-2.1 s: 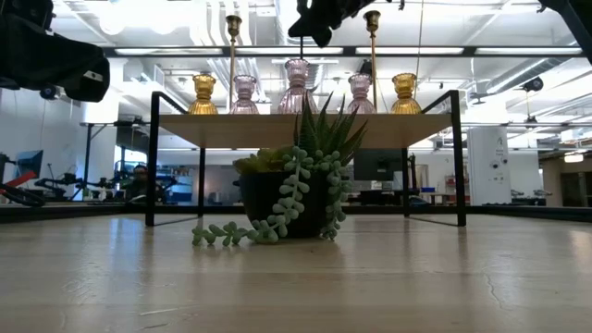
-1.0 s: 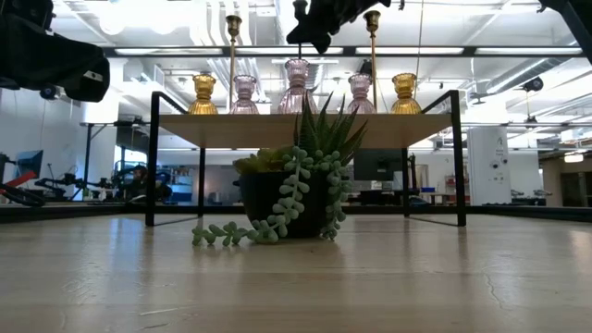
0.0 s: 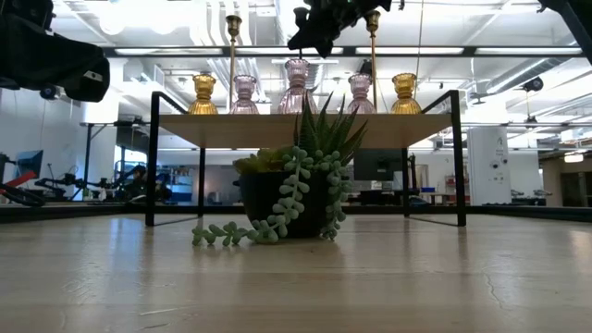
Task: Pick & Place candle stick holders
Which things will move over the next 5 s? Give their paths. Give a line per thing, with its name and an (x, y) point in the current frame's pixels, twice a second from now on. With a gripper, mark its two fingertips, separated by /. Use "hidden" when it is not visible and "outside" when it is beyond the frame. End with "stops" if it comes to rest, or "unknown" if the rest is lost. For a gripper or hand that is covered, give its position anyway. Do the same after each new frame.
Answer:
robot's right gripper: (289, 44)/(289, 44) (289, 48)/(289, 48) (289, 48)/(289, 48) (289, 47)/(289, 48) (289, 46)/(289, 49) (289, 44)/(289, 49) (288, 35)/(289, 45) (290, 33)/(291, 45) (295, 12)/(295, 23) outside/(303, 6) (309, 6)/(306, 9)

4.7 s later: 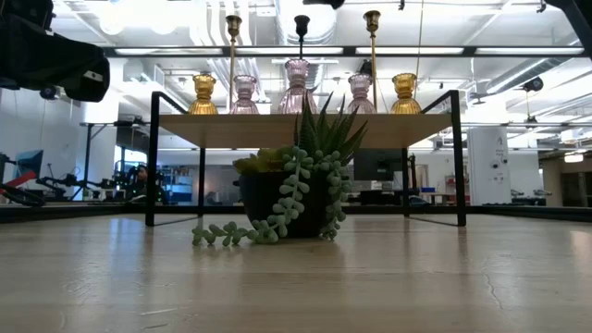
robot's right gripper: outside/(303, 1) (308, 6)/(305, 8) (312, 4)/(309, 6) outside/(332, 0) (318, 9)/(326, 11) (294, 27)/(307, 28) (295, 35)/(308, 36) (288, 42)/(304, 44) (296, 55)/(310, 57) (296, 59)/(308, 61) (299, 62)/(306, 63)

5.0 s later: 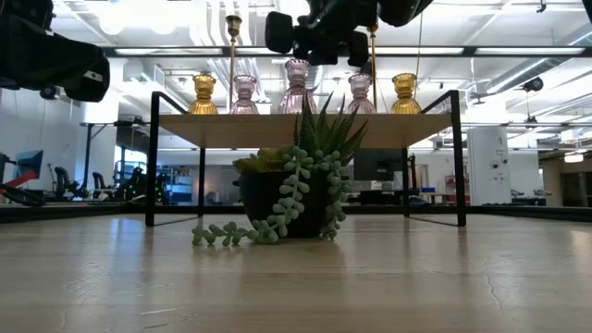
robot's right gripper: (299, 62)/(306, 63) (301, 62)/(302, 63) (302, 54)/(302, 54) (302, 60)/(303, 60) (302, 60)/(303, 60) (295, 57)/(308, 60) (296, 49)/(312, 53) (301, 43)/(317, 47) (314, 8)/(329, 14) outside (456, 23)/(456, 23)

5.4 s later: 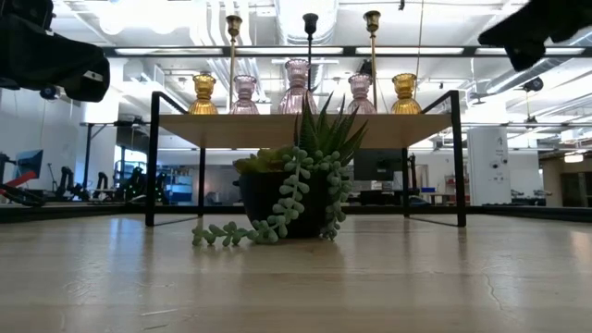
robot's left gripper: (103, 60)/(99, 58) (103, 60)/(99, 58) (103, 59)/(99, 57) (103, 57)/(100, 56) (103, 57)/(100, 55) (104, 57)/(100, 55) (133, 74)/(131, 72) (138, 78)/(136, 77) stops
robot's right gripper: (479, 40)/(479, 40) (495, 53)/(495, 53) (488, 78)/(488, 78) (476, 83)/(476, 83) (469, 91)/(469, 91) (459, 112)/(459, 112) (461, 114)/(461, 114) (461, 114)/(461, 114) (461, 114)/(461, 114) (461, 114)/(461, 114) (457, 110)/(457, 110)

